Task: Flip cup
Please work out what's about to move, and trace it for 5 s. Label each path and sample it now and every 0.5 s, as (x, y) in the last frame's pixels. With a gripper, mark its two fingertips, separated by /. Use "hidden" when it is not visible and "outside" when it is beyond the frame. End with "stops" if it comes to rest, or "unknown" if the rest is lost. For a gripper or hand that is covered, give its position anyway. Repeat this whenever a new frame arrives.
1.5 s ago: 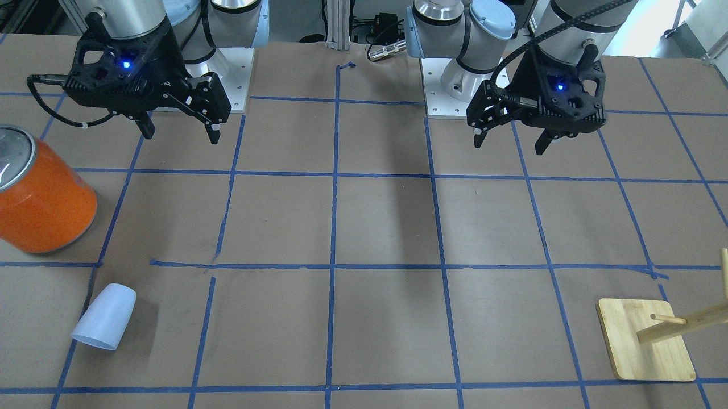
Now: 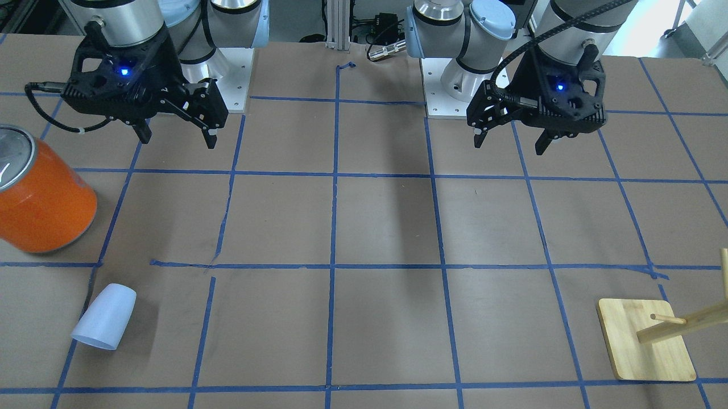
light blue cup: (105, 317) (105, 317) (105, 317) (105, 317) (105, 317) (105, 317) (106, 316) (161, 325) (238, 327) (295, 314) (335, 295)
robot's right gripper: (204, 152)/(144, 147) (132, 243)/(73, 234) (102, 307)/(51, 294) (114, 315)/(69, 302) (121, 324)/(78, 312) (126, 329)/(88, 318) (127, 326)/(90, 317) (177, 319)/(135, 328) (246, 304)/(212, 335) (308, 290)/(297, 329) (351, 270)/(356, 305)

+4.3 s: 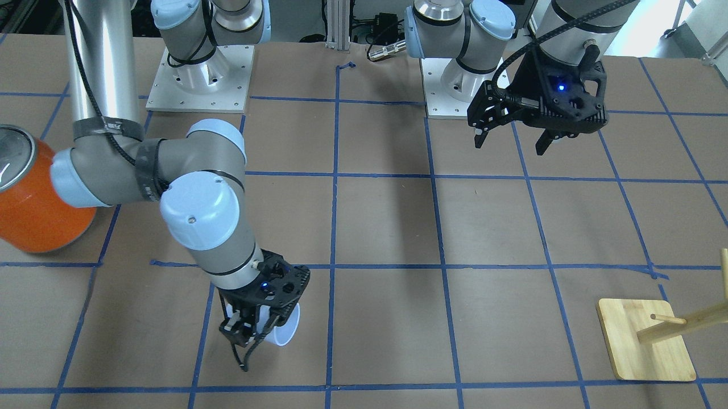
light blue cup: (278, 323) (317, 303) (354, 285) (356, 276) stops
robot's left gripper: (534, 152)/(479, 146) (535, 152)/(479, 146) (534, 152)/(479, 146) (534, 152)/(478, 146) (534, 152)/(479, 146) (537, 156)/(481, 150) (532, 161)/(477, 157) (478, 203)/(430, 195) (426, 245)/(390, 244) (400, 260)/(370, 261) (393, 270)/(365, 269)
robot's right gripper: (279, 298)/(257, 335) (335, 279)/(336, 316) (359, 264)/(365, 297) (355, 258)/(361, 292) (351, 249)/(357, 288) (316, 226)/(316, 271) (252, 164)/(233, 211) (232, 136)/(193, 175) (237, 133)/(178, 155) (231, 138)/(169, 137) (221, 140)/(160, 134)

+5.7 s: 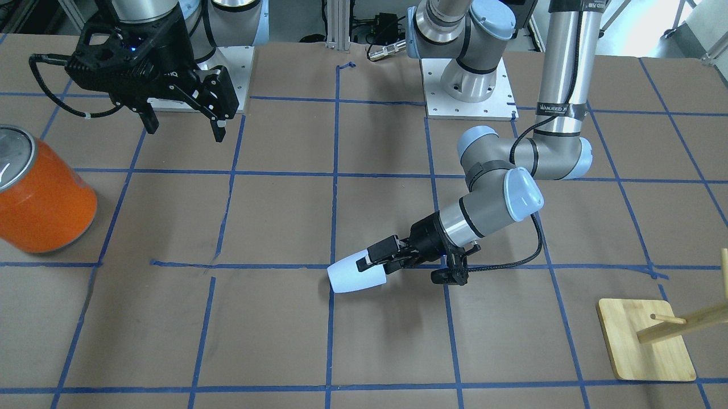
light blue cup: (357, 272) (357, 272) (357, 272) (361, 280) (364, 289) (377, 300) (411, 302) (459, 295) (495, 315) (531, 335) (540, 341)
robot's left gripper: (383, 270)/(358, 268) (378, 267)/(355, 267) (369, 270)/(353, 272) (362, 279)/(358, 279) (362, 287)/(360, 288) (372, 300)/(370, 301) (398, 305)/(395, 305) (449, 288)/(446, 288) (508, 302)/(504, 302) (526, 333)/(522, 333) (523, 343)/(519, 343)

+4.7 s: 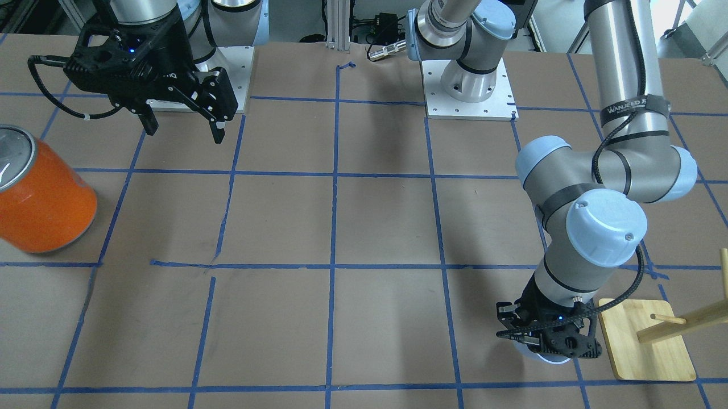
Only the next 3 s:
light blue cup: (545, 342) (538, 340) (530, 339) stops
robot's left gripper: (525, 338)/(521, 337) (521, 343)/(517, 343) (515, 338)/(509, 337) (534, 336)/(496, 337) (533, 294)/(487, 293) (530, 191)/(475, 188) (526, 146)/(467, 144)

